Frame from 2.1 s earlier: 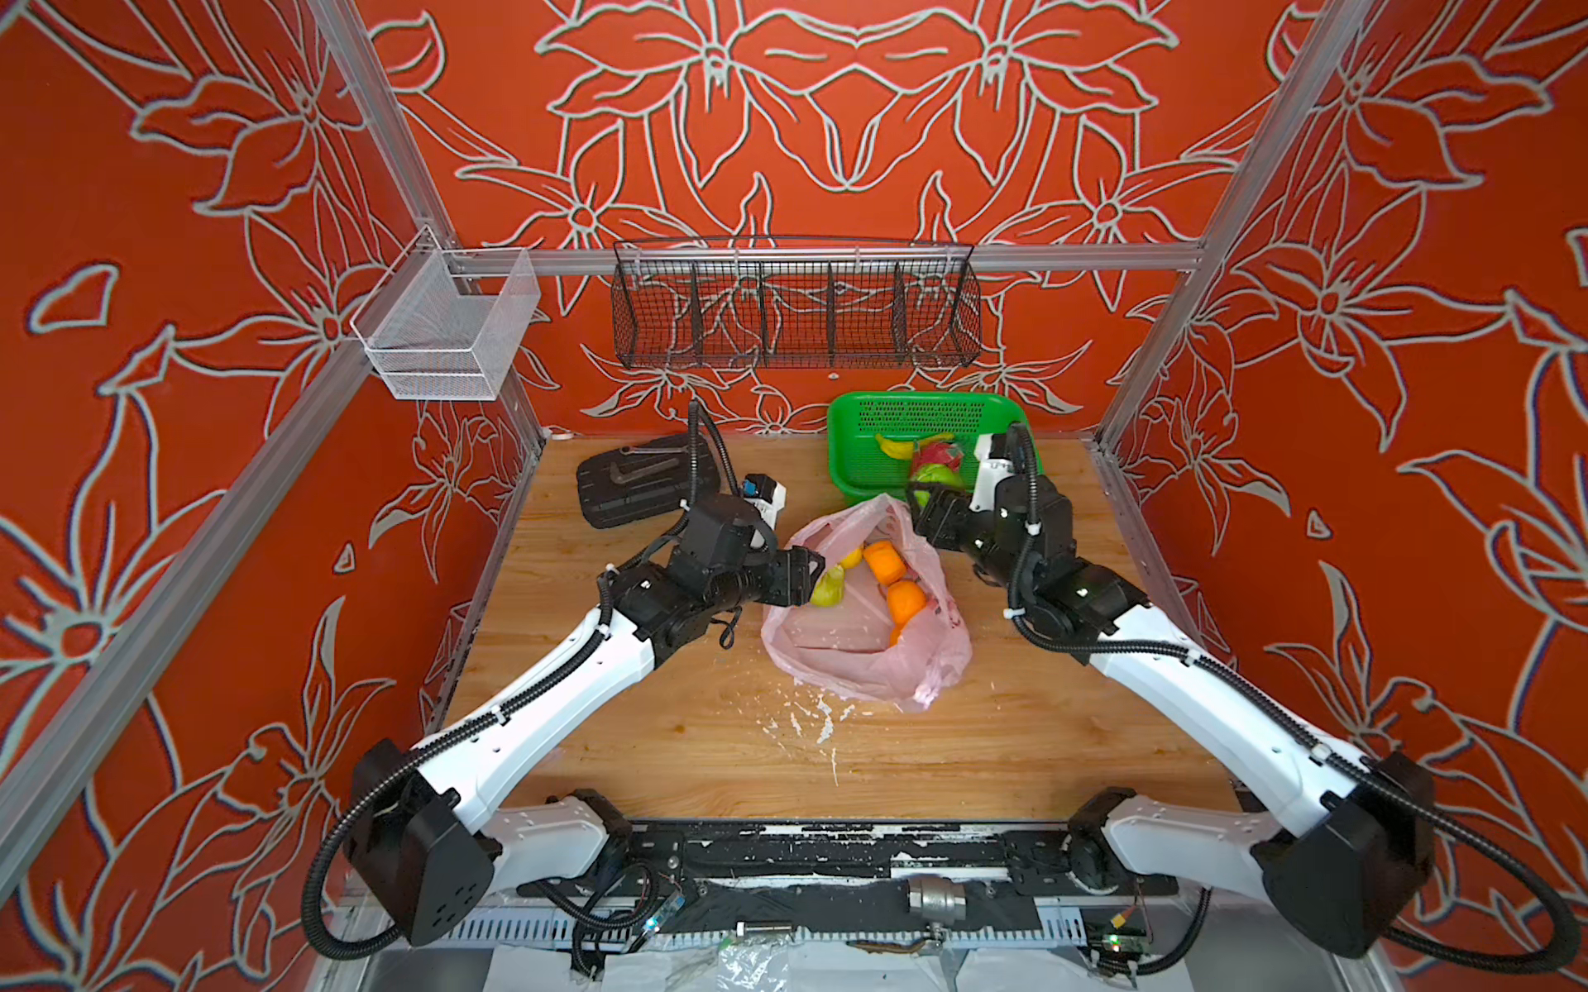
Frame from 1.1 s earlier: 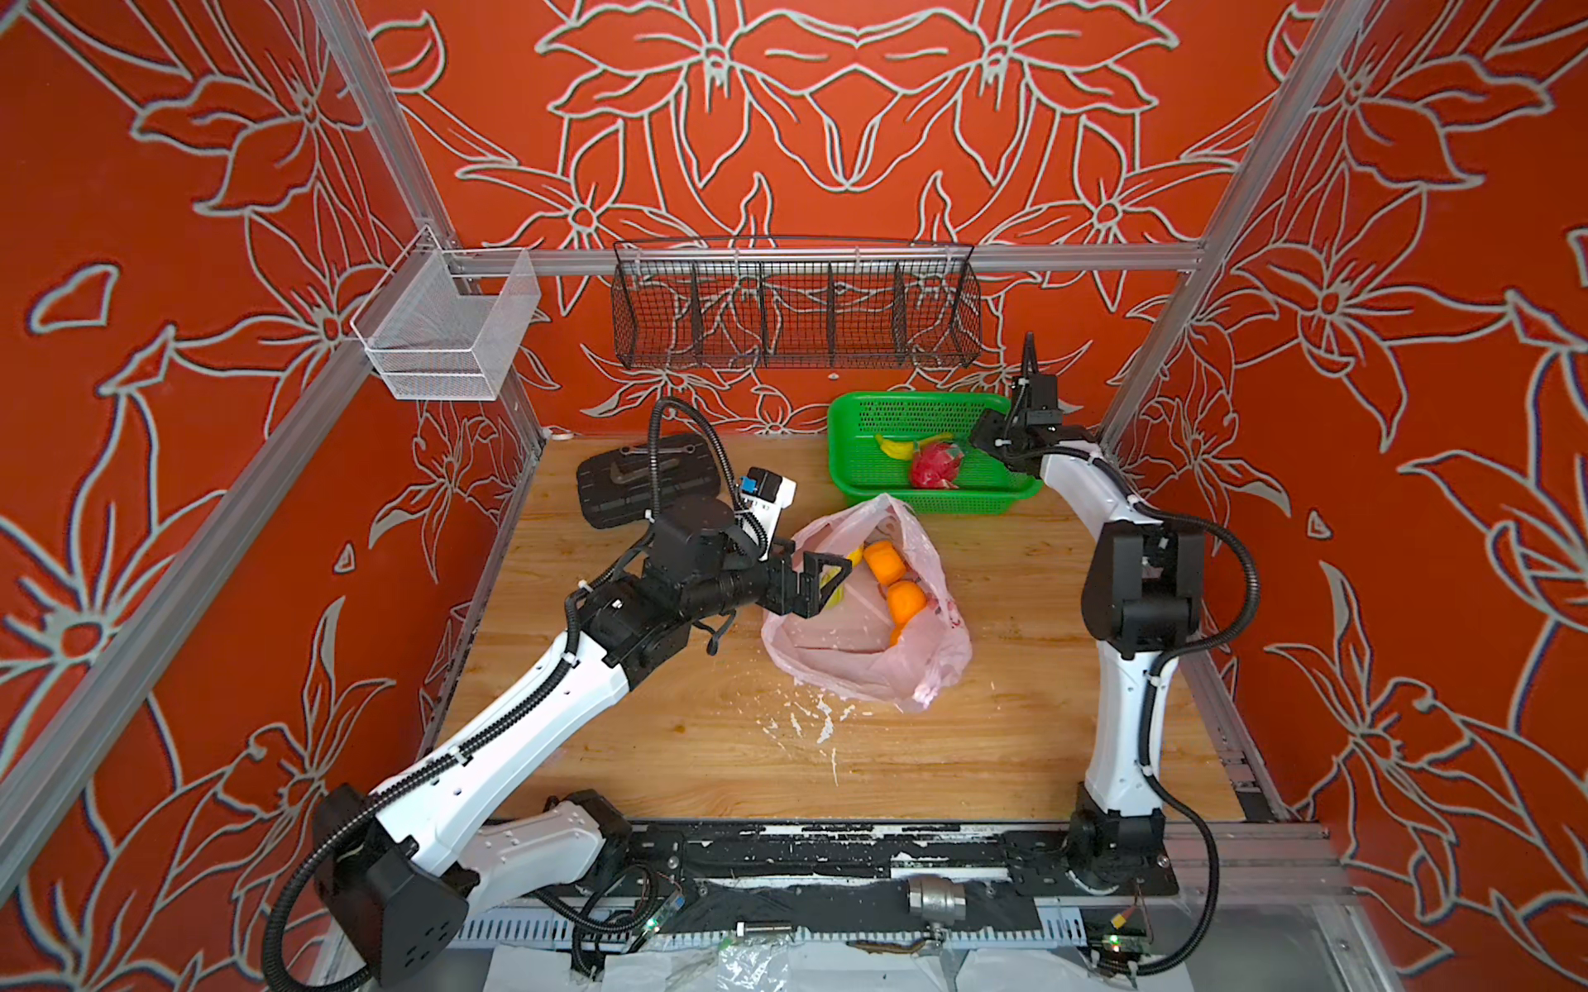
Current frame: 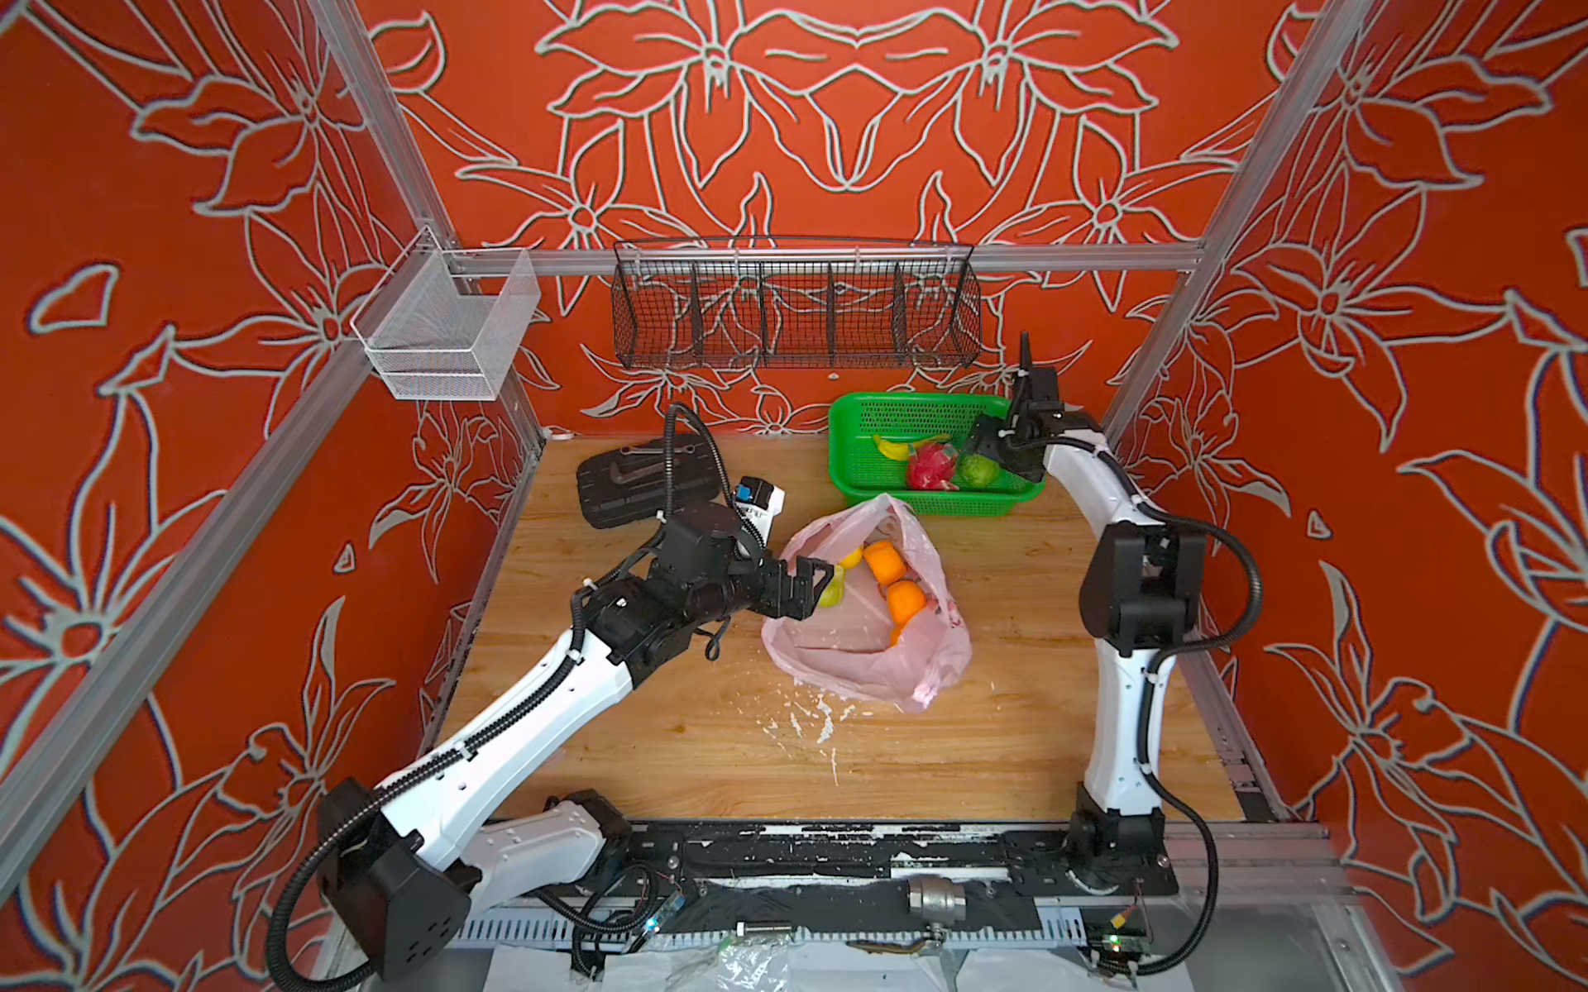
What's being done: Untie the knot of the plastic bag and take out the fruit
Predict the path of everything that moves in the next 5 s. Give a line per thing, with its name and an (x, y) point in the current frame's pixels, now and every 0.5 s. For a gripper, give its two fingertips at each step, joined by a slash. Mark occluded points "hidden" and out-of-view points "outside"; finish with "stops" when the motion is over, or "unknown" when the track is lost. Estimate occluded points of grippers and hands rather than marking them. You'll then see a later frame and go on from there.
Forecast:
left gripper: (834, 568)/(811, 610) (816, 568)/(807, 604) (812, 574)/(804, 605) (801, 569)/(795, 599) (799, 564)/(794, 595) (797, 566)/(792, 599) (794, 572)/(789, 607) (794, 573)/(789, 608) (794, 573)/(789, 608) (801, 570)/(794, 603) (809, 566)/(800, 599)
right gripper: (975, 424)/(970, 451) (934, 422)/(940, 456) (863, 506)/(884, 542) (826, 574)/(844, 607) (820, 586)/(828, 617) (816, 576)/(817, 605) (816, 564)/(819, 591) (816, 563)/(821, 593) (814, 575)/(821, 604) (823, 570)/(835, 604) (834, 564)/(850, 603)

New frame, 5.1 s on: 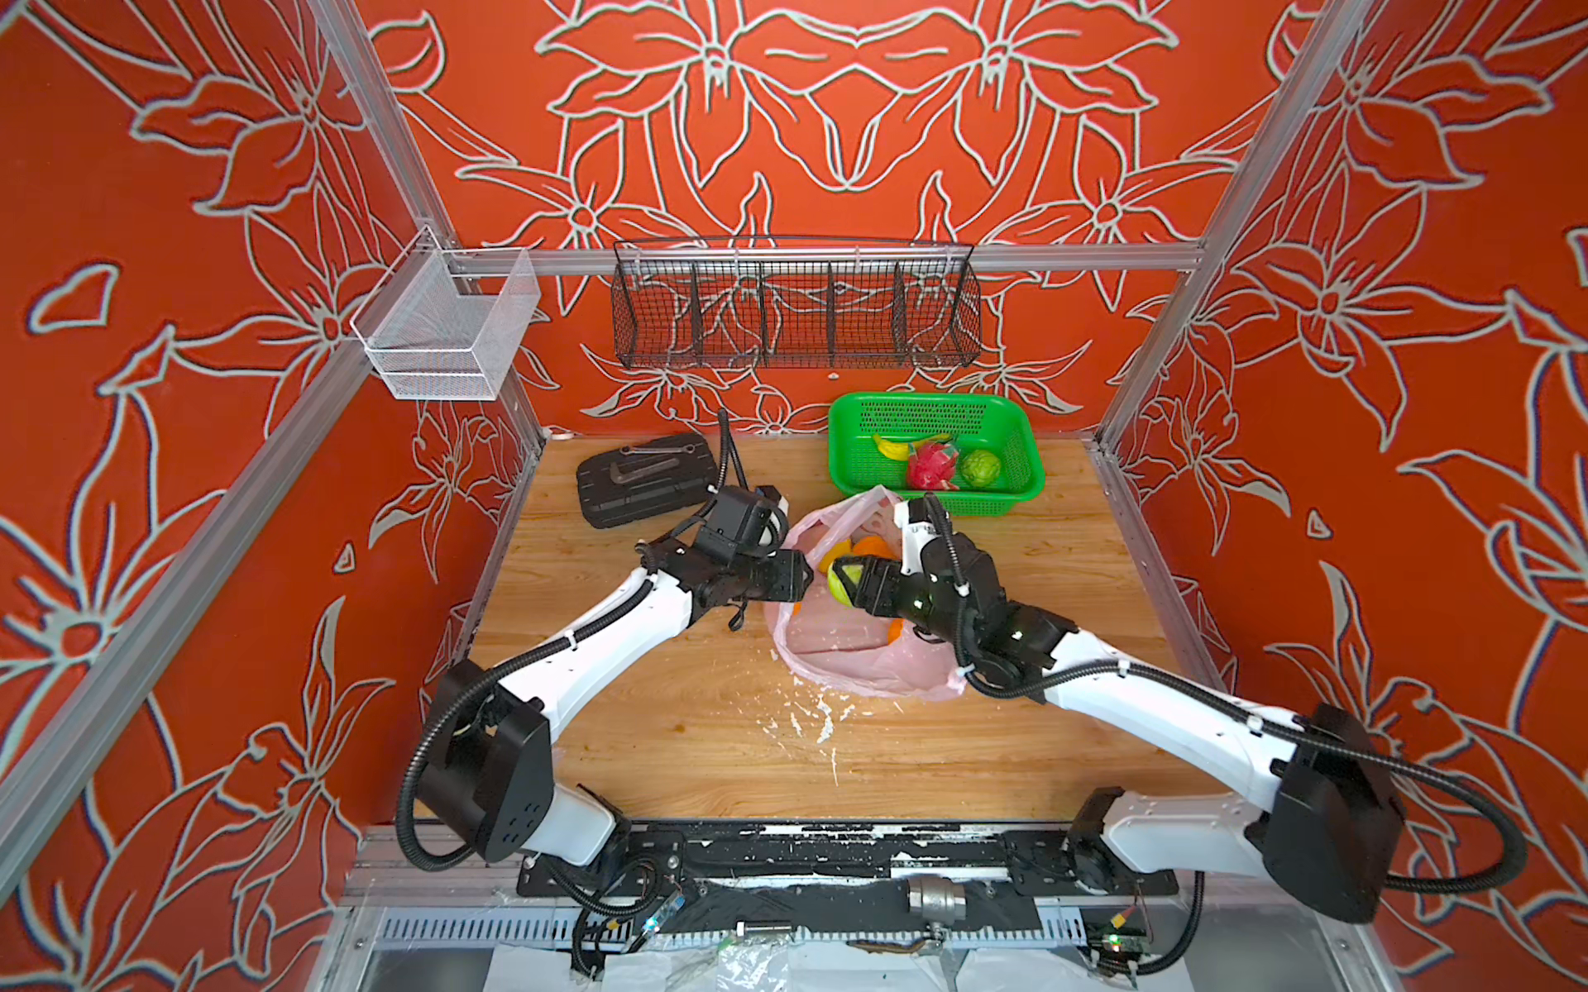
yellow-green pear: (844, 580) (911, 500) (969, 460) (979, 448) (978, 440) stops
left gripper: (811, 565)/(801, 598) (825, 552)/(806, 593) (848, 553)/(821, 597) (854, 554)/(828, 597) (854, 555)/(833, 596) (844, 561)/(829, 601) (827, 573)/(818, 612) (816, 580)/(809, 616) (801, 579)/(796, 612) stops
right gripper: (836, 563)/(854, 603) (901, 478)/(915, 524) (963, 442)/(967, 477) (974, 427)/(976, 458) (973, 415)/(974, 444) (981, 403)/(984, 433) (963, 413)/(975, 448) (864, 499)/(889, 539) (817, 581)/(845, 615) (796, 607)/(820, 636) (793, 590)/(802, 621)

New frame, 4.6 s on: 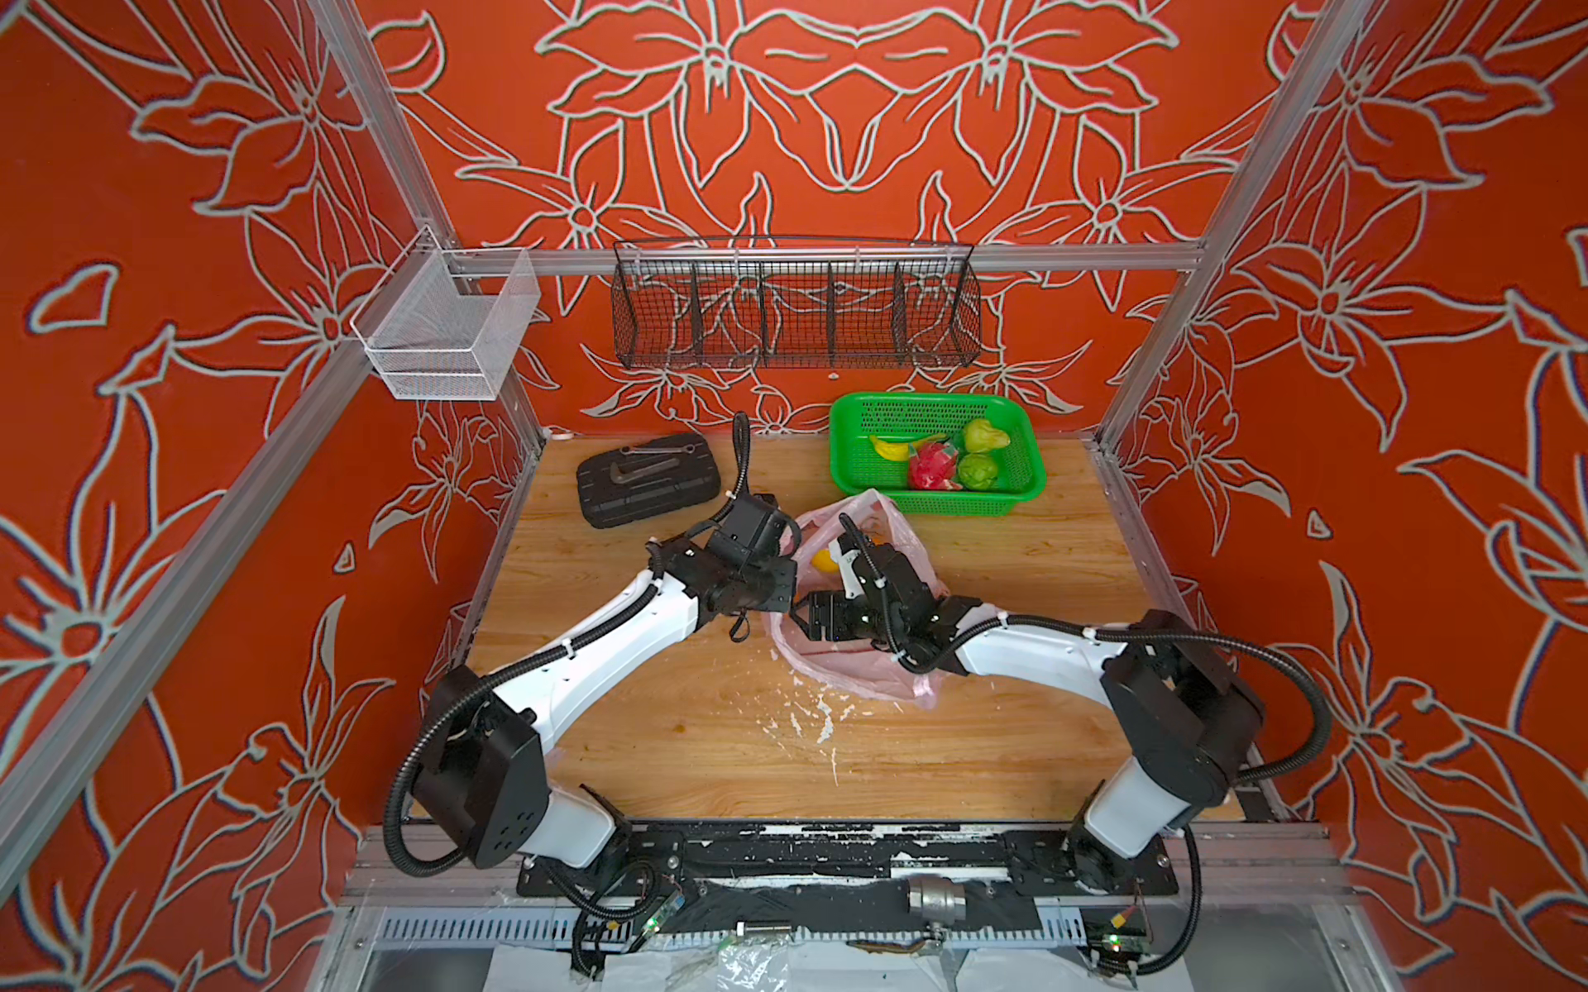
small orange: hidden hidden hidden (816, 585) (828, 575) (855, 544) (944, 462) (953, 446) (914, 450) (868, 455) (857, 456)
left gripper: (797, 575)/(789, 608) (794, 573)/(789, 605) (790, 582)/(786, 614) (791, 582)/(786, 615) (793, 579)/(788, 611) (801, 580)/(795, 614) (822, 570)/(802, 613) (850, 532)/(832, 571) (849, 525)/(836, 559) (840, 528)/(832, 558) (831, 541)/(822, 573)
right gripper: (791, 610)/(814, 637) (794, 585)/(799, 618) (792, 582)/(797, 612) (800, 579)/(804, 612) (815, 573)/(831, 611) (840, 548)/(867, 593) (925, 463)/(939, 510) (941, 432)/(955, 473) (908, 428)/(923, 464) (867, 427)/(882, 458) (871, 428)/(887, 462)

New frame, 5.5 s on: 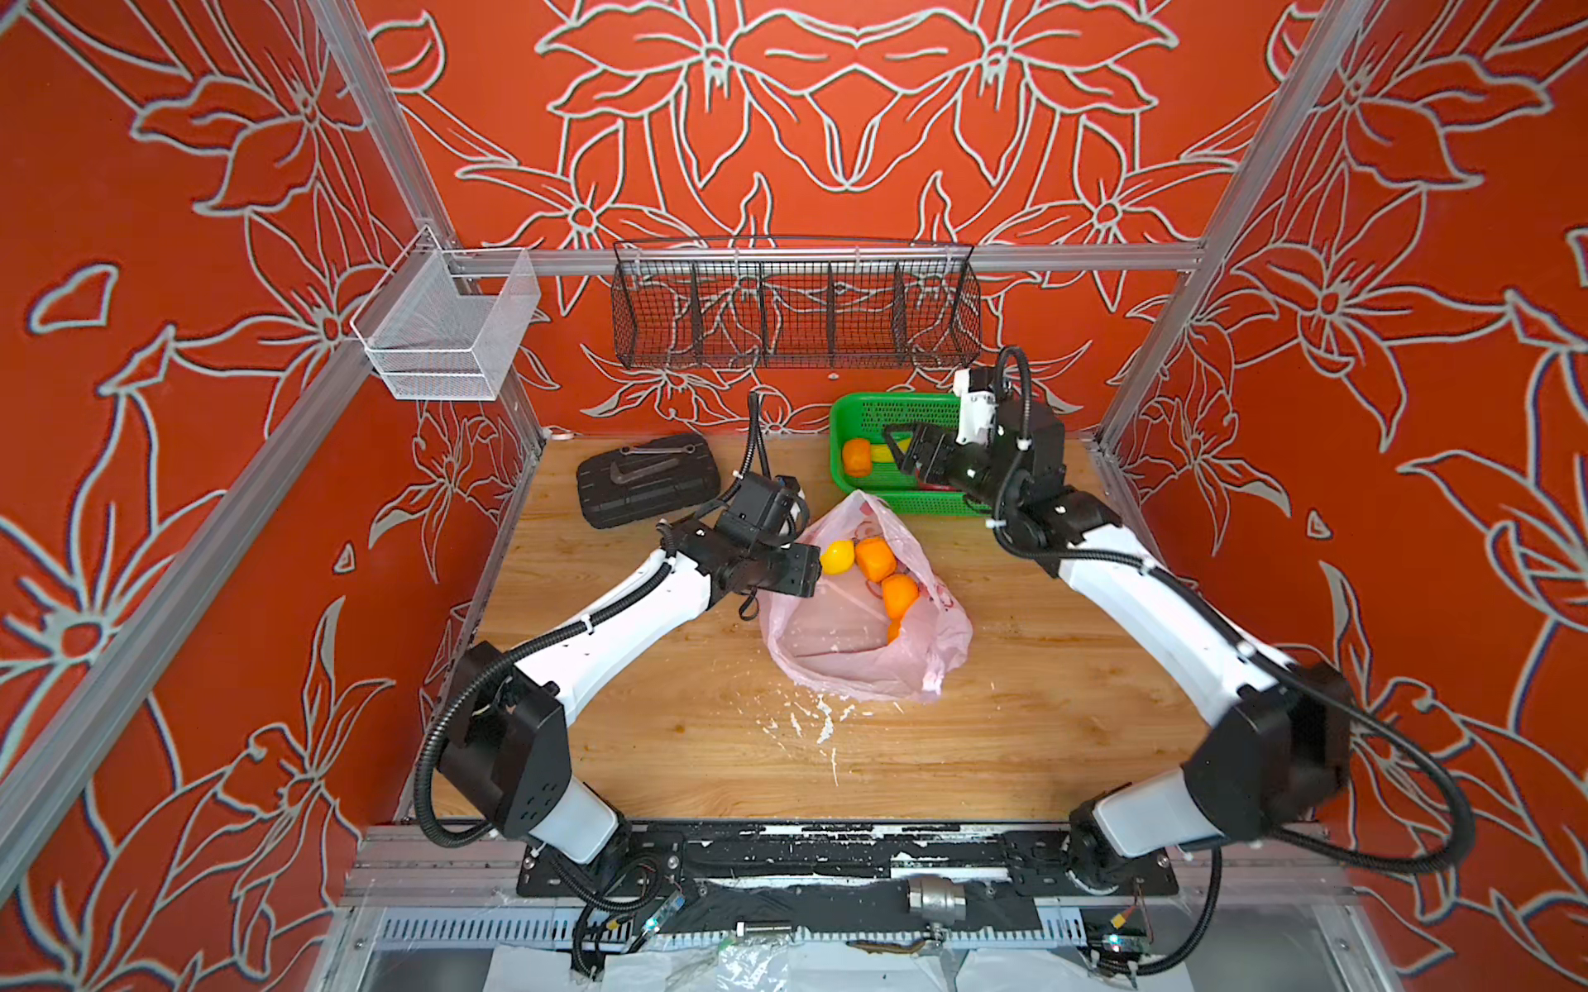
orange: (898, 595) hidden hidden hidden hidden hidden hidden hidden (937, 483) (923, 454) (889, 436)
left gripper: (821, 558)/(811, 593) (814, 566)/(805, 599) (808, 570)/(800, 603) (805, 573)/(798, 605) (803, 575)/(796, 608) (801, 575)/(794, 608) (801, 575)/(794, 608) (824, 528)/(813, 562) (850, 503)/(837, 534) (852, 529)/(840, 558) (845, 544)/(832, 574)
right gripper: (886, 429)/(903, 469) (852, 539)/(872, 574) (834, 604)/(855, 637) (840, 601)/(859, 634) (846, 598)/(864, 627) (854, 592)/(871, 623) (861, 590)/(878, 627) (892, 529)/(909, 566) (926, 472)/(943, 506) (917, 439)/(934, 472) (886, 420)/(902, 453)

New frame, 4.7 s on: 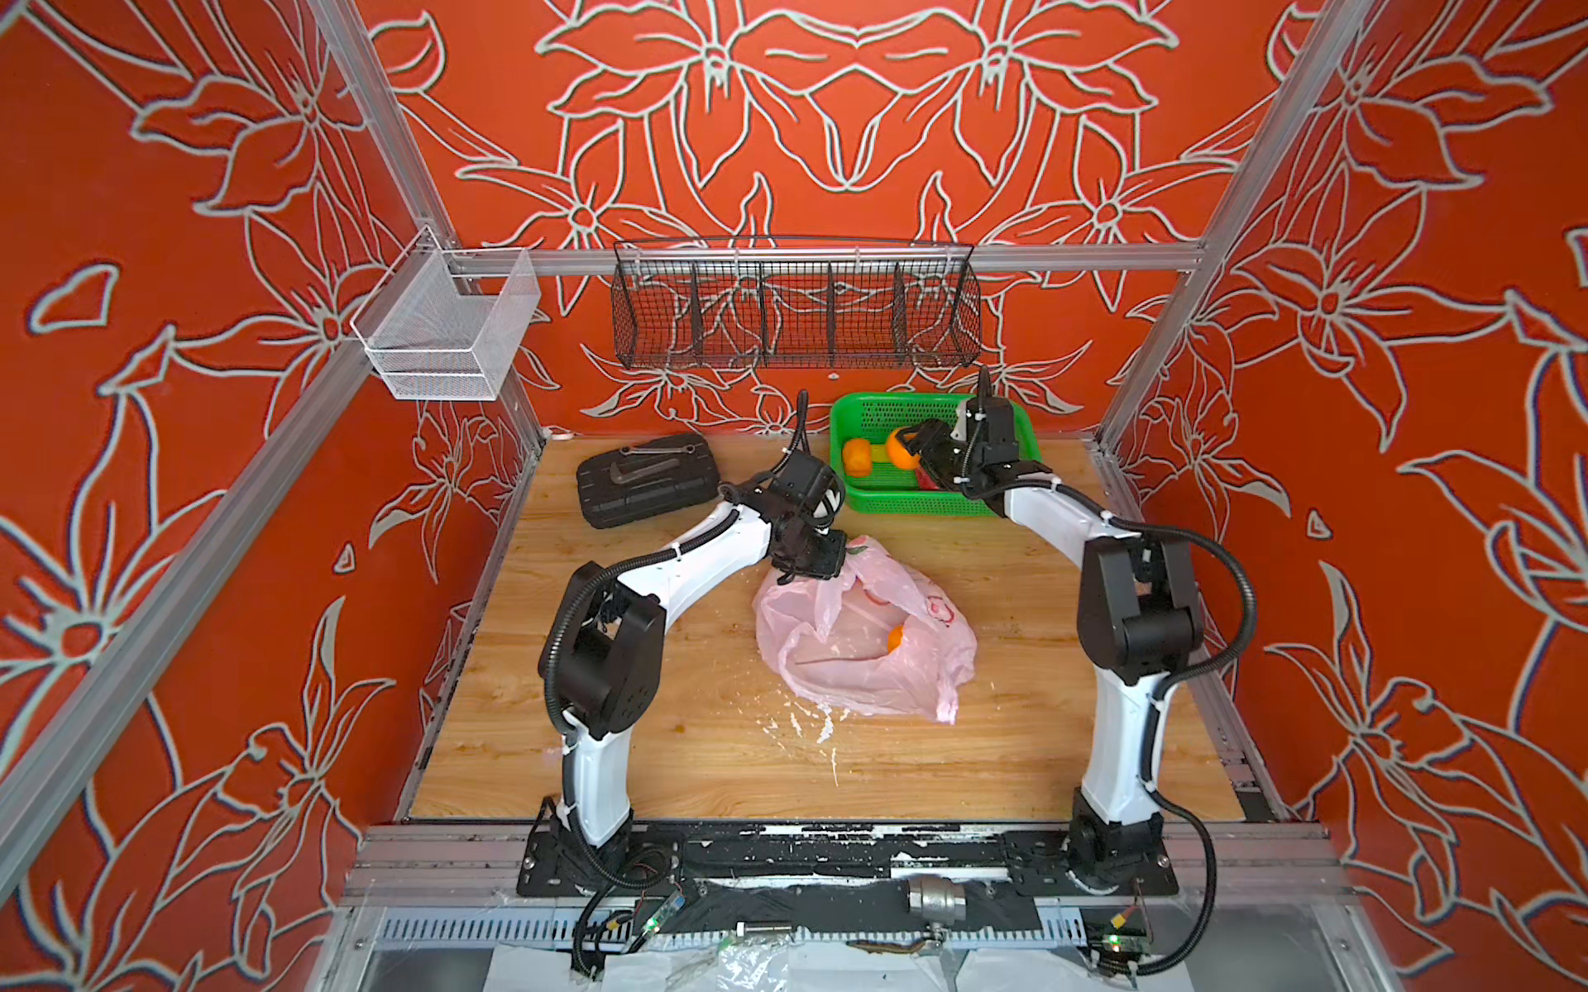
pink plastic bag: (863, 630) (863, 622) (863, 615) (863, 615) (863, 615) (862, 614) (861, 613) (861, 609) (861, 600) stops
orange: (906, 446) (878, 429) (871, 427) stops
orange: hidden (866, 570) (871, 565) (871, 565) (871, 565) hidden hidden hidden (851, 551) stops
left gripper: (846, 546)/(834, 575) (844, 543)/(831, 573) (831, 546)/(816, 578) (836, 551)/(824, 585) (821, 560)/(811, 593) (818, 551)/(808, 581) (817, 538)/(807, 570) stops
right gripper: (901, 432)/(918, 464) (876, 412)/(891, 446) (871, 409)/(886, 444) (903, 407)/(923, 439) (903, 441)/(921, 481) (859, 519)/(878, 558) (828, 595)/(843, 630) (825, 586)/(838, 619) (832, 568)/(843, 601) (838, 558)/(848, 592) (841, 553)/(859, 590)

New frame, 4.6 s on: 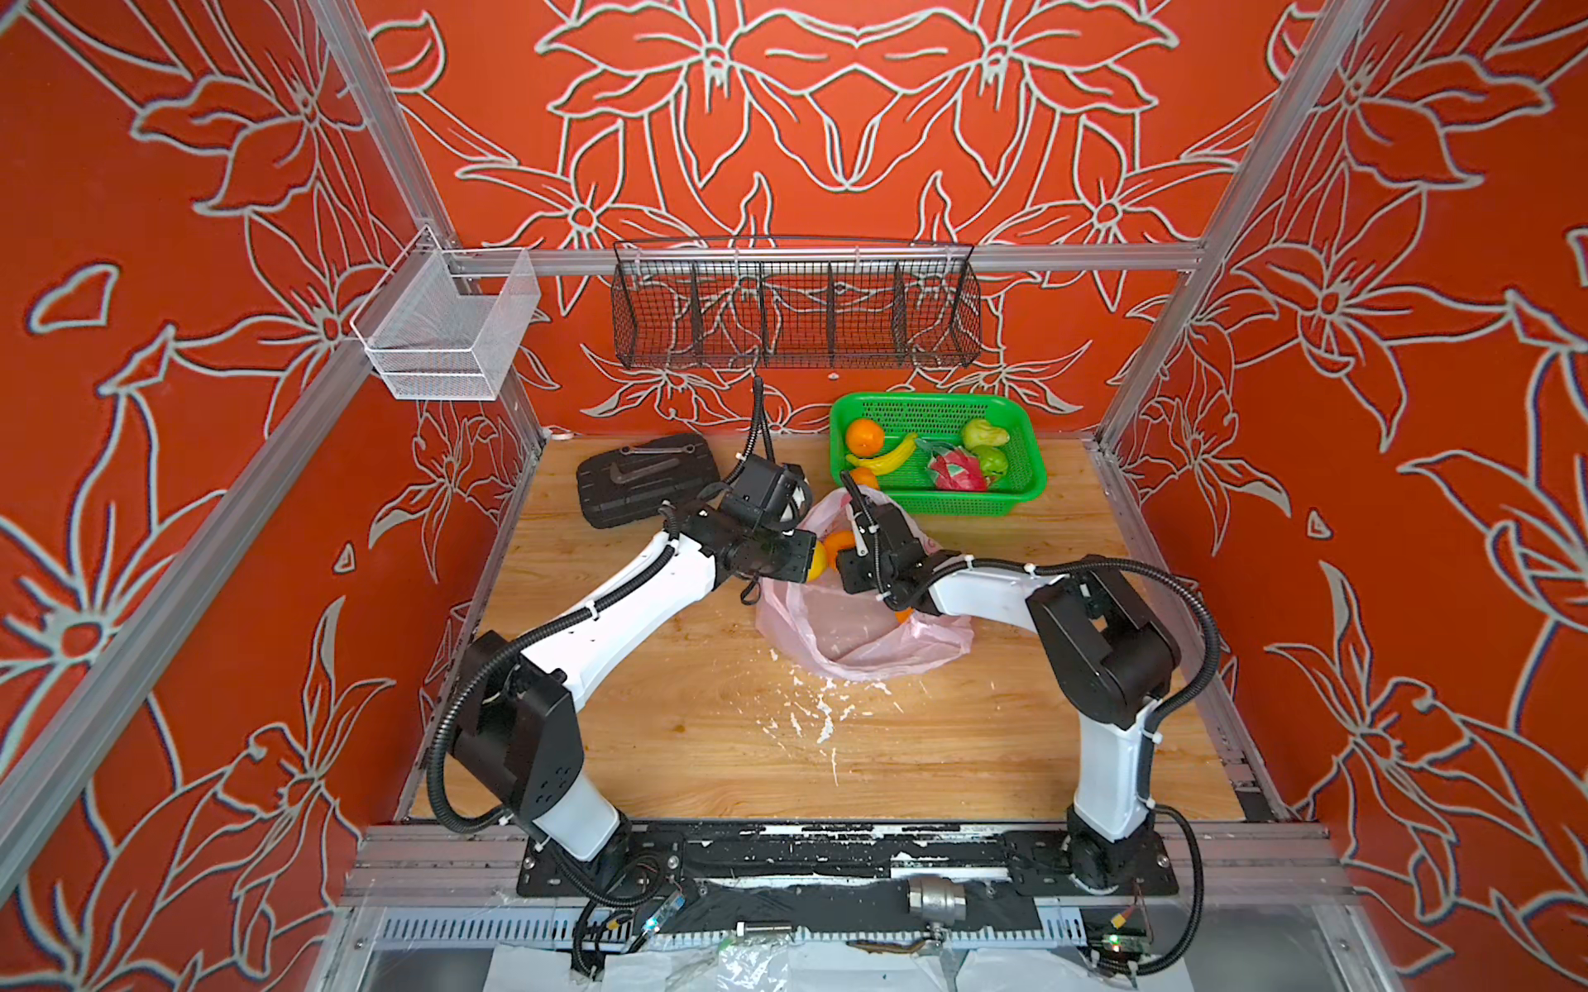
pink plastic bag: (863, 590) (867, 590) (870, 590) (875, 590) (878, 592) (878, 595) (872, 616) stops
orange: (844, 548) (846, 542) (848, 537) (845, 559) (907, 500) (969, 456) (942, 445) (908, 436) (888, 436) (867, 436) (863, 436)
round yellow fruit: (809, 560) (829, 568) (850, 576) (869, 606) (881, 613) (883, 613) (880, 618) stops
left gripper: (814, 546)/(804, 580) (819, 534)/(808, 569) (825, 523)/(813, 558) (820, 505)/(808, 540) (849, 485)/(830, 516) (860, 495)/(842, 517) (827, 549)/(817, 576) (809, 553)/(797, 583) (810, 552)/(797, 583) (811, 551)/(797, 583) (826, 573)/(811, 595)
right gripper: (839, 556)/(849, 590) (842, 552)/(861, 590) (845, 549)/(873, 590) (844, 570)/(878, 604) (905, 516)/(936, 560) (962, 463)/(984, 500) (940, 445)/(965, 477) (912, 432)/(937, 462) (904, 422)/(928, 453) (895, 411)/(920, 443) (856, 484)/(883, 523)

